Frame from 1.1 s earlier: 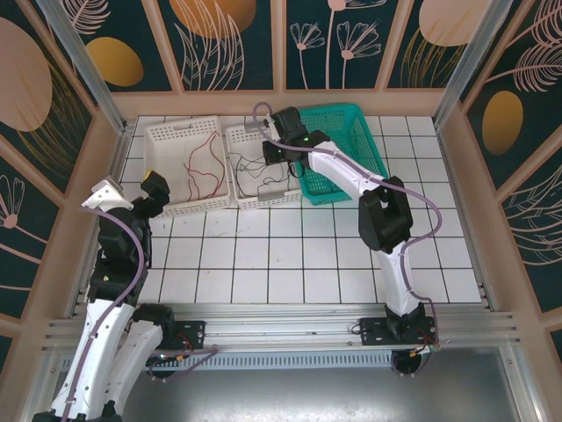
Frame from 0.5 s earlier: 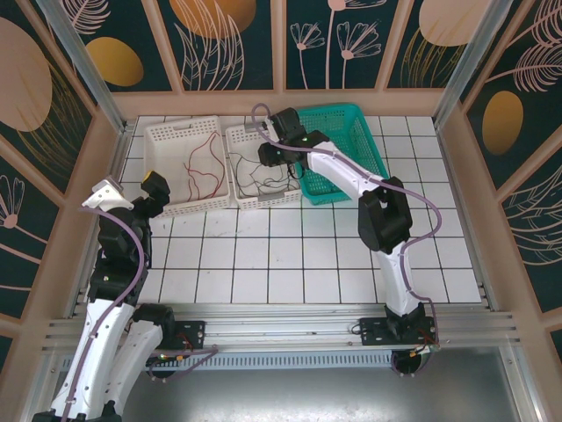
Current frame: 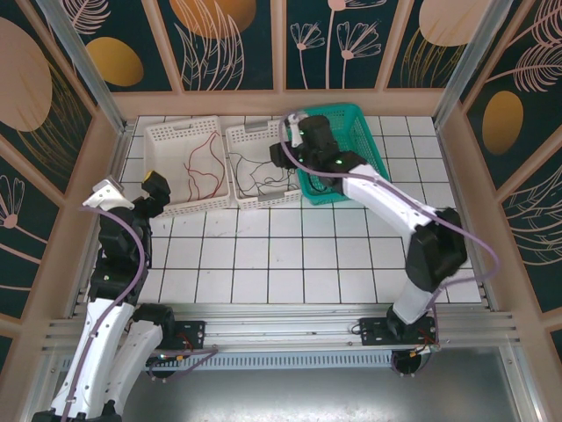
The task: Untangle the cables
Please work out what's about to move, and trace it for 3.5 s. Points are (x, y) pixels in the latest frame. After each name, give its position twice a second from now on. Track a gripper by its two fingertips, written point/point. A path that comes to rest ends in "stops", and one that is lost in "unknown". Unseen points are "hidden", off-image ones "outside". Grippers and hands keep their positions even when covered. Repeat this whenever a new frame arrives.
robot's left gripper: (122, 192)/(150, 173) (126, 192)/(155, 173) (140, 204)/(168, 186) (146, 206)/(174, 190) (151, 209)/(180, 195) (150, 205)/(180, 193) (144, 206)/(175, 195) (147, 198)/(179, 190)
robot's right gripper: (275, 149)/(291, 145) (331, 145)/(366, 143) (397, 168)/(427, 184) (404, 181)/(432, 199) (395, 185)/(423, 198) (380, 197)/(409, 203) (385, 191)/(414, 198) (385, 191)/(414, 198)

